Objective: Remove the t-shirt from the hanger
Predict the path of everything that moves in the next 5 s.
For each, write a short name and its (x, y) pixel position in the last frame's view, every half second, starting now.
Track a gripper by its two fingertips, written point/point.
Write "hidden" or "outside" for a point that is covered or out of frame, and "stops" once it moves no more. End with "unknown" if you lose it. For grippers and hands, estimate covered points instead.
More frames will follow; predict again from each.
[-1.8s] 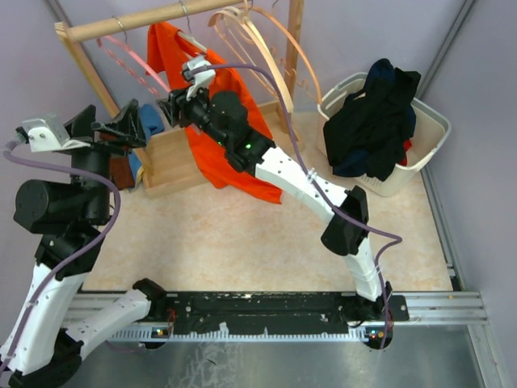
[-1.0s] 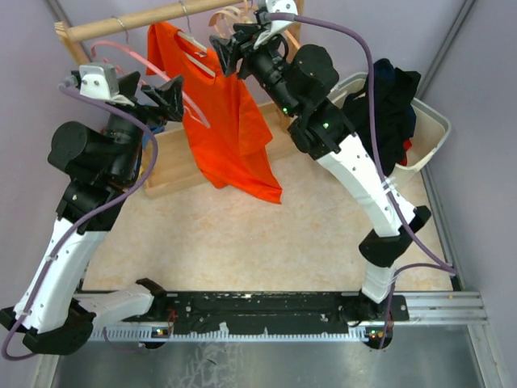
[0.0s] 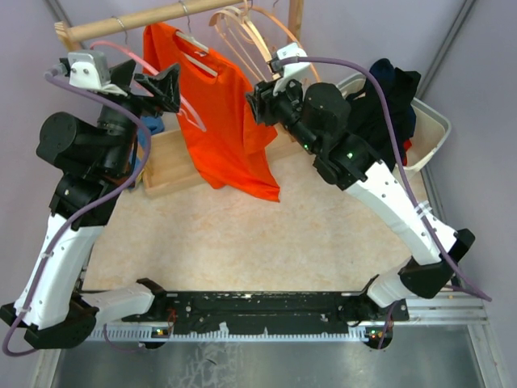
orange t-shirt: (218, 116) (216, 116) (216, 115) (229, 118) (243, 120) (247, 121) stops
white hanger: (195, 53) (194, 53) (194, 53) (212, 53) (226, 52) (230, 52) stops
robot's left gripper: (137, 60)/(177, 64) (135, 59)/(176, 62) (136, 56)/(177, 59) (153, 38)/(194, 41) (162, 35)/(202, 38) (177, 39)/(216, 42) (189, 30)/(227, 33) (200, 33)/(235, 36) (207, 50)/(239, 60) (194, 38)/(230, 54) (193, 24)/(225, 32)
robot's right gripper: (246, 93)/(261, 85) (244, 97)/(255, 91) (250, 95)/(251, 95) (273, 104)/(274, 104) (282, 105)/(283, 105) (288, 104)/(289, 104) (285, 107)/(286, 107) stops

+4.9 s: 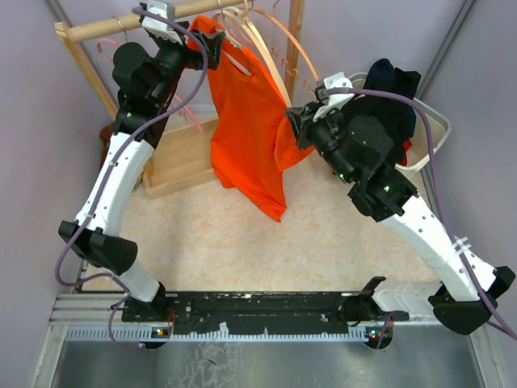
orange t-shirt: (249, 121) (249, 121) (249, 121) (249, 121) (248, 121) (247, 122) (248, 122) (252, 124) (261, 128) (264, 129) (262, 132)
robot's left gripper: (191, 24)/(223, 33) (206, 40)/(231, 39) (214, 48)/(233, 39) (216, 46)/(231, 40) (212, 31)/(226, 29) (214, 22)/(228, 22) (221, 20)/(227, 20) (230, 16)/(230, 16) (228, 15)/(228, 15) stops
robot's right gripper: (287, 108)/(288, 108) (287, 110)/(287, 110) (285, 111)/(285, 111) (284, 112)/(284, 112) (282, 113)/(283, 113) (281, 114)/(282, 114) (280, 115)/(280, 114) (281, 114)/(281, 114) (306, 111)/(307, 110) (333, 111)/(334, 111) (346, 111)/(346, 111)

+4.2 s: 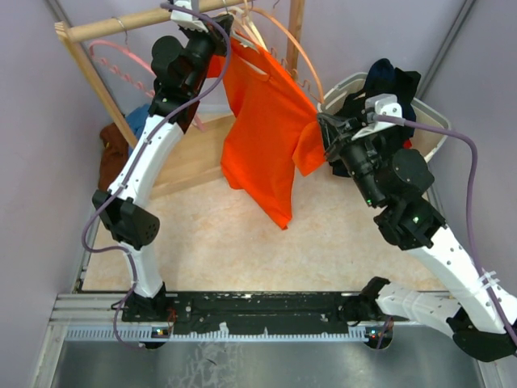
orange t-shirt: (265, 128) (263, 130) (261, 133) (258, 135) (251, 137) (244, 138) (239, 141) (239, 141) (236, 140) (232, 140) (231, 140)
white hanger: (242, 51) (238, 52) (234, 53) (229, 53) (225, 53) (220, 53) (216, 53) (213, 53) (210, 53) (208, 55) (205, 54)
pink hanger: (144, 79) (141, 80) (139, 80) (135, 83) (130, 88) (127, 91) (129, 90) (134, 89) (137, 89) (139, 89) (141, 89)
robot's left gripper: (228, 16)/(228, 16) (225, 16)/(225, 16) (223, 16)/(223, 16) (219, 18)/(219, 18) (218, 20)/(218, 20) (216, 20)/(216, 20) (213, 21)/(213, 21) (212, 22)/(212, 22) (207, 23)/(207, 23) stops
robot's right gripper: (320, 112)/(321, 112) (343, 111)/(344, 111) (338, 113)/(338, 113) (294, 116)/(295, 115) (266, 110)/(266, 110) (247, 109)/(256, 105) (232, 103)/(244, 96) (217, 94)/(226, 88) (211, 75)/(211, 75) (207, 73)/(207, 73) (213, 94)/(221, 91)

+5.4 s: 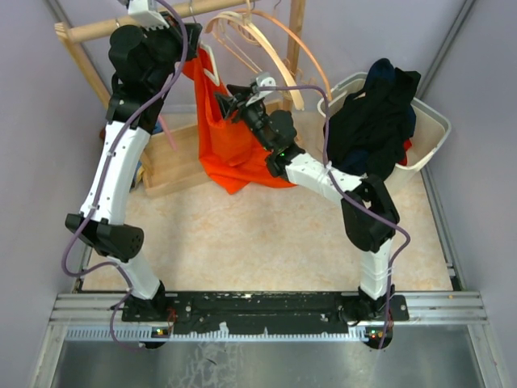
white hanger: (200, 55) (200, 56) (198, 61) (197, 64) (196, 63) (188, 62) (186, 61) (195, 57) (201, 64) (196, 96) (197, 105)
pink hanger: (142, 89) (144, 89) (148, 91) (148, 89) (149, 86) (149, 84) (149, 81) stops
robot's left gripper: (201, 26)/(201, 26) (200, 28)/(200, 28) (199, 32)/(199, 32) (195, 32)/(195, 32) (194, 32)/(194, 32) (190, 31)/(190, 31) (191, 27)/(191, 27) (193, 18)/(193, 18) (198, 23)/(198, 23) (194, 53)/(194, 53) (200, 66)/(200, 66)
robot's right gripper: (214, 93)/(225, 87) (199, 86)/(213, 78) (201, 81)/(203, 80) (196, 74)/(196, 74) (196, 93)/(205, 89) (211, 101)/(220, 96) (216, 103)/(226, 98) (223, 103)/(233, 98) (227, 107)/(238, 100) (229, 111)/(241, 101) (211, 98)/(222, 88)

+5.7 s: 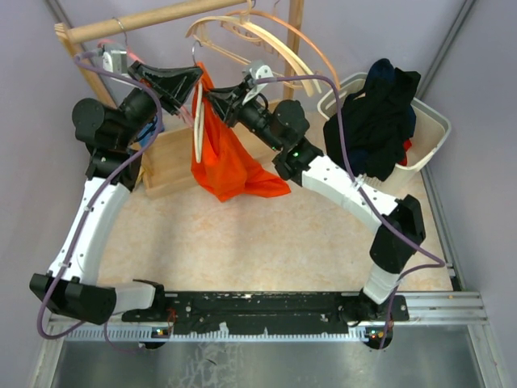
orange t-shirt: (229, 152) (230, 146) (231, 145) (232, 148) (232, 155) (234, 160) (242, 165) (251, 170) (264, 169) (293, 156) (339, 132)
white hanger: (199, 116) (198, 120) (195, 118) (192, 113) (194, 96) (196, 74) (193, 66) (190, 58) (189, 54) (193, 55) (194, 57)
robot's left gripper: (200, 69)/(200, 69) (200, 71)/(200, 71) (201, 72)/(201, 72) (197, 67)/(197, 67) (189, 56)/(189, 56) (192, 35)/(192, 35) (186, 26)/(186, 26) (182, 19)/(182, 19) (183, 27)/(185, 27) (174, 42)/(197, 42) (160, 50)/(185, 56)
robot's right gripper: (204, 93)/(206, 91) (211, 69)/(211, 68) (217, 70)/(218, 70) (224, 75)/(224, 75) (232, 99)/(233, 99) (232, 102)/(232, 101) (243, 111)/(243, 111) (252, 113)/(253, 113) (264, 109)/(264, 109) (308, 63)/(309, 63) (361, 24)/(362, 24)

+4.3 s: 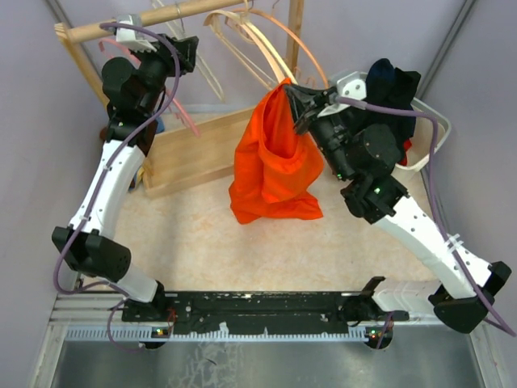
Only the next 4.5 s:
orange t-shirt: (275, 163) (329, 140) (358, 119) (369, 117) (369, 123) (365, 131) stops
white hanger: (191, 53) (199, 61) (186, 52) (194, 57) stops
robot's left gripper: (176, 39)/(196, 38) (161, 46)/(186, 50) (169, 57)/(192, 65) (172, 61)/(194, 71) (175, 62)/(196, 72) (177, 67)/(198, 76) (172, 70)/(193, 81) (171, 80)/(191, 93) (179, 83)/(198, 96) (183, 81)/(202, 93)
robot's right gripper: (286, 83)/(287, 82) (346, 38)/(347, 38) (408, 11)/(409, 11) outside (414, 44)/(416, 44) (399, 77)/(414, 81) (339, 105)/(359, 105) (337, 176)/(359, 180) (350, 186)/(375, 196) (356, 190)/(380, 202)

